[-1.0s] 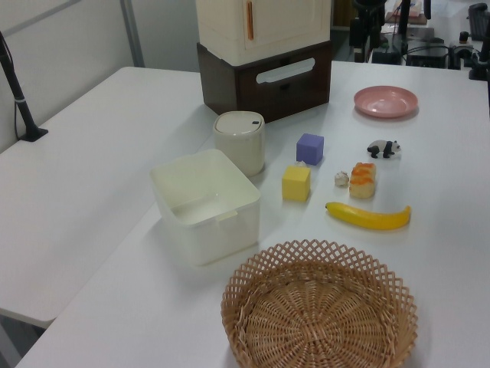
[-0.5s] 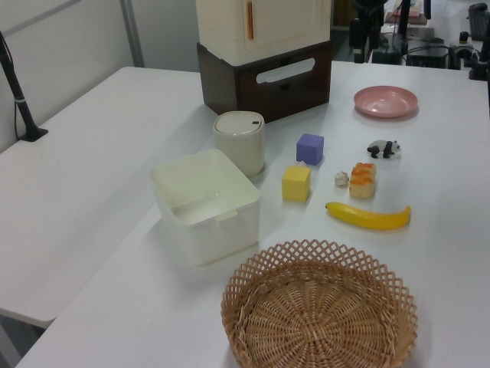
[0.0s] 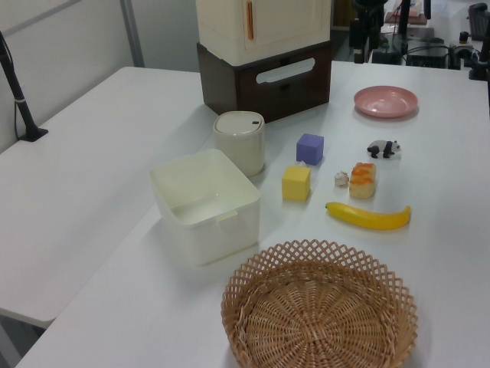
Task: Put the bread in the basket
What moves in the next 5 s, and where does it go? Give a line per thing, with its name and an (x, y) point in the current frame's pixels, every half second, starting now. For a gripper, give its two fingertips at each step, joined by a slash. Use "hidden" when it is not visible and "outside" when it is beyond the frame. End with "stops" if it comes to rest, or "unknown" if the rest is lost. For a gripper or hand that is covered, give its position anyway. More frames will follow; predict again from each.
bread loaf: (363, 180) (363, 180) (363, 180) (363, 180) (363, 180) (363, 180) (363, 180) (363, 180) (363, 180) (358, 167) (347, 163)
gripper: (373, 51)/(360, 65) (373, 54)/(359, 68) (371, 55)/(359, 70) (367, 55)/(363, 70) (357, 85)/(371, 99) (354, 130)/(380, 142) (353, 155)/(386, 162) (348, 176)/(380, 181) (359, 182)/(368, 183) (357, 170)/(364, 171) (348, 170)/(353, 173)

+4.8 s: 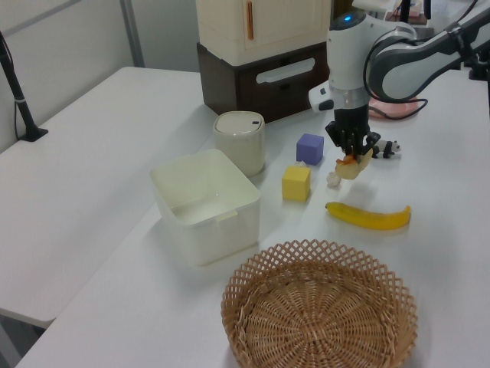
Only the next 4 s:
bread loaf: (353, 163) (340, 163) (331, 175) (330, 224) (320, 280) (311, 310) (324, 316) stops
gripper: (350, 162)/(357, 164) (343, 173)/(345, 176) (328, 171)/(328, 173) (327, 214)/(328, 218) (327, 269)/(331, 281) (323, 247)/(334, 282) (314, 181)/(313, 209) (343, 91)/(337, 111) (369, 58)/(359, 74)

